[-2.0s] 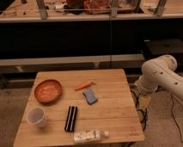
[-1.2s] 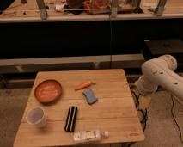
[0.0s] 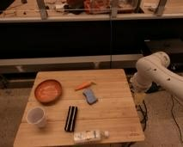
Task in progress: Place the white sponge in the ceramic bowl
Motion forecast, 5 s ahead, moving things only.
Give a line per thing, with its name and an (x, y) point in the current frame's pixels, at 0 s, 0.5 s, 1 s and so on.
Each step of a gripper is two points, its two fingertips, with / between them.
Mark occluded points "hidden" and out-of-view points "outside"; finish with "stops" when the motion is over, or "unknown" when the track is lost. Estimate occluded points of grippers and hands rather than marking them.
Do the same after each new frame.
robot's right gripper: (136, 102)/(130, 82) (133, 100)/(128, 80) (130, 98)/(125, 79) (128, 96)/(122, 77) (125, 95)/(120, 76) (123, 94)/(117, 75) (120, 93)/(115, 74) (117, 92)/(112, 74) (114, 92)/(109, 74) (111, 93)/(106, 75) (110, 93)/(104, 77)

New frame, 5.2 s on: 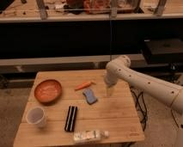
robot's right gripper: (107, 94)/(101, 77) (105, 95)/(99, 79) (103, 96)/(97, 80) (101, 97)/(95, 81) (100, 98)/(94, 82) (99, 99)/(93, 83) (98, 99)/(92, 84) (97, 99)/(91, 85) (96, 100)/(90, 85) stops

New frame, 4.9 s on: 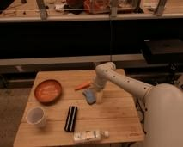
blue-grey sponge: (90, 96) (90, 96) (90, 96) (90, 96) (90, 96) (90, 96) (86, 93) (85, 93) (83, 91) (80, 89) (75, 87)
robot's right gripper: (96, 100)/(90, 86) (95, 100)/(90, 86) (95, 100)/(89, 86) (95, 100)/(89, 86) (95, 100)/(89, 86) (94, 99)/(89, 87) (93, 97)/(90, 89) (91, 92)/(91, 90) (89, 90)/(89, 89) (86, 88)/(86, 87) (81, 85)/(81, 84)

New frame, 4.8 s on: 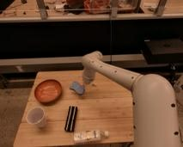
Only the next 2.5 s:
blue-grey sponge: (77, 88) (72, 86) (67, 84) (63, 82) (59, 81) (57, 81)
robot's right gripper: (84, 87)/(83, 86) (80, 84)/(79, 83) (75, 82)/(74, 81) (70, 80)/(69, 79) (65, 79)/(65, 78) (62, 78)/(61, 77)

